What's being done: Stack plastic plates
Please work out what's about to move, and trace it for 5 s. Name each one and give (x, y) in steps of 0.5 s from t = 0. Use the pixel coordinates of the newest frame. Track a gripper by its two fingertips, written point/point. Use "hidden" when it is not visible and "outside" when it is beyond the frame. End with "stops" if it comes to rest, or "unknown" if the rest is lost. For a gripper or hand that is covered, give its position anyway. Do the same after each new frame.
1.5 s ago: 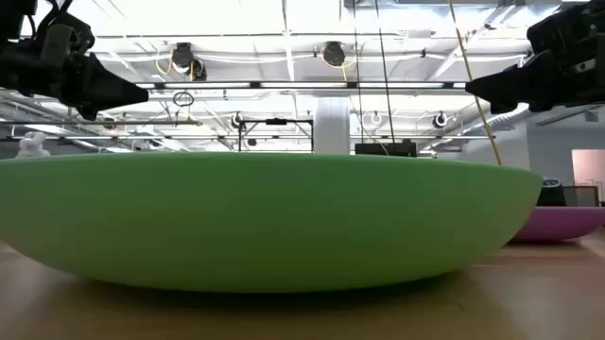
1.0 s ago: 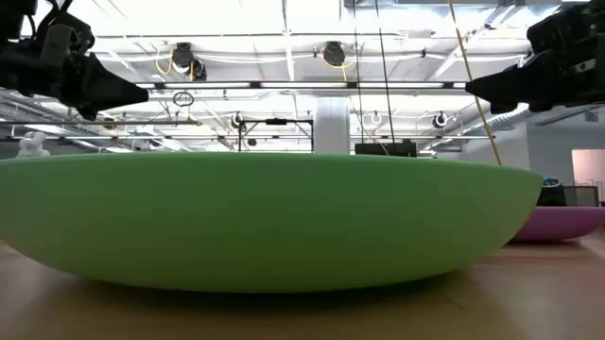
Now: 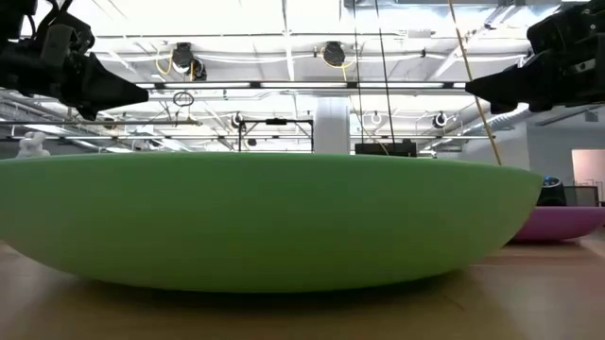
robot's left gripper: (148, 97)/(147, 94) (148, 97)/(147, 94) (148, 97)/(147, 94) (148, 42)/(147, 36) (146, 20)/(145, 13) (191, 28)/(191, 21) (247, 59)/(249, 56) (293, 92)/(295, 91) (314, 135)/(316, 135) (321, 167)/(323, 167) (323, 174)/(326, 176)
robot's right gripper: (476, 99)/(469, 101) (476, 99)/(469, 101) (476, 99)/(469, 101) (461, 81)/(458, 88) (447, 46)/(446, 50) (434, 55)/(434, 58) (434, 54)/(434, 56) (435, 57)/(435, 59) (436, 61)/(436, 64) (440, 74)/(439, 76) (440, 79)/(440, 81)

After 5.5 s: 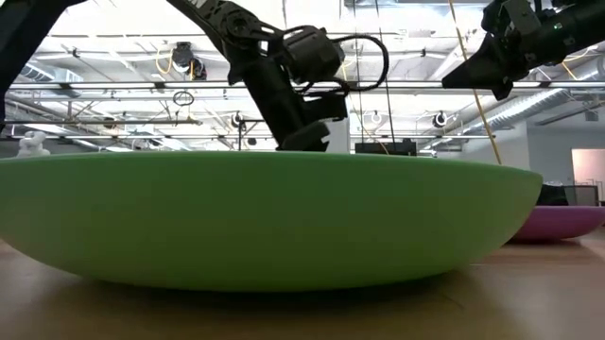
dark green plate: hidden hidden hidden hidden hidden (339, 134) (303, 124) (263, 130) hidden hidden hidden
robot's left gripper: (325, 191)/(329, 194) (327, 205)/(331, 209) (327, 206)/(330, 210) (328, 207)/(329, 208) (339, 193)/(339, 193) (348, 128)/(348, 128) (305, 111)/(305, 112) (273, 122)/(273, 122) (216, 152)/(216, 152) (199, 174)/(199, 175) (199, 175)/(199, 175)
robot's right gripper: (442, 84)/(442, 86) (442, 85)/(442, 87) (442, 85)/(442, 87) (442, 85)/(442, 87) (442, 85)/(442, 87) (445, 92)/(445, 94) (452, 105)/(452, 107) (458, 118)/(458, 120) stops

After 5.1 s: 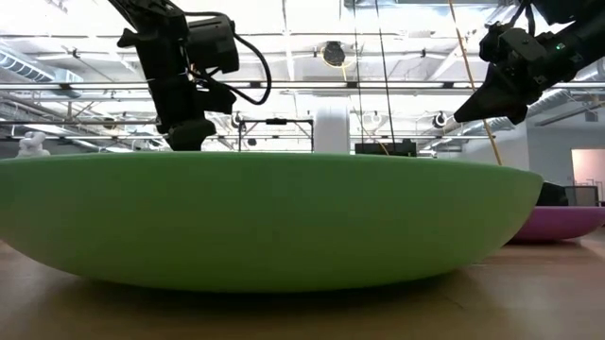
robot's left gripper: (199, 175)/(200, 175) (206, 173)/(207, 174) (206, 174)/(207, 175) (204, 170)/(209, 174) (265, 140)/(267, 141) (295, 107)/(295, 107) (283, 101)/(276, 90) (278, 89)/(276, 77) (263, 144)/(265, 132) (197, 180)/(195, 175) (175, 195)/(173, 189)
robot's right gripper: (454, 117)/(455, 119) (454, 117)/(455, 119) (454, 117)/(455, 119) (455, 118)/(455, 120) (465, 156)/(466, 157) (444, 139)/(444, 141) (434, 61)/(432, 65) (446, 19)/(443, 23) (445, 26)/(442, 29) (440, 41)/(438, 44) (438, 47)/(436, 50)

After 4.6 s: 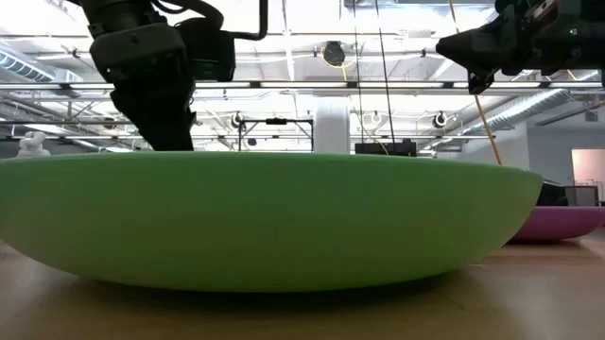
light green plate: (257, 219) (257, 219) (257, 219) (257, 219) (253, 219) (244, 218) (199, 232) (192, 153) (226, 70) (237, 124) (233, 142)
robot's left gripper: (195, 181)/(192, 174) (174, 199)/(171, 194) (169, 204)/(166, 198) (164, 205)/(162, 198) (159, 222)/(156, 219) (159, 221)/(158, 220) (167, 214)/(167, 213) (191, 157)/(192, 155) (222, 73)/(223, 71) (221, 106)/(222, 105) (203, 125)/(204, 124)

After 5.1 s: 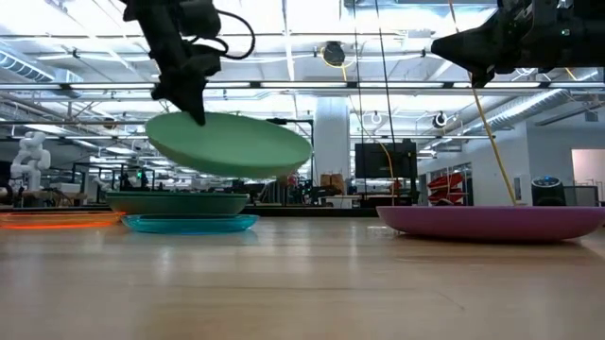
light green plate: (229, 144) (197, 147) (177, 149) (177, 149) (178, 149) (178, 165) (176, 193) stops
robot's left gripper: (201, 124)/(203, 123) (164, 116)/(165, 116) (150, 123)/(151, 123) (150, 123)/(151, 123) (148, 123)/(150, 123) (148, 124)/(150, 124) (146, 124)/(157, 124) (192, 108)/(198, 104) outside outside (213, 38)/(201, 31)
robot's right gripper: (434, 43)/(433, 46) (434, 43)/(433, 46) (434, 43)/(433, 46) (434, 43)/(432, 46) (434, 43)/(433, 46) (434, 43)/(433, 46) (434, 44)/(433, 47) (431, 46)/(431, 48) (396, 44)/(396, 48) (418, 104)/(419, 106) (428, 99)/(428, 102)

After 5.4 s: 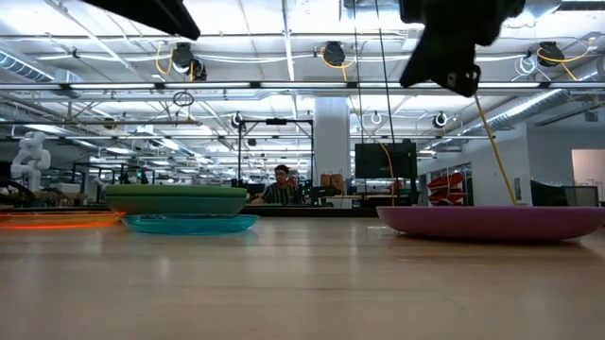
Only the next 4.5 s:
purple plate: (493, 223) (493, 223) (493, 223) (493, 223) (493, 223) (485, 218) (427, 172) (338, 122) (263, 122) (225, 134)
robot's left gripper: (198, 35)/(176, 30) (209, 17)/(196, 14) (214, 35)/(205, 31) (214, 43)/(205, 38) (212, 46)/(203, 38) (198, 44)/(186, 34) (197, 38)/(184, 27) outside outside outside
robot's right gripper: (398, 80)/(398, 80) (396, 98)/(396, 98) (464, 166)/(464, 166) (498, 195)/(496, 196) (508, 207)/(490, 210) (489, 235)/(484, 233) (445, 146)/(444, 147) (345, 114)/(345, 114) (262, 105)/(262, 105) (233, 149)/(233, 149)

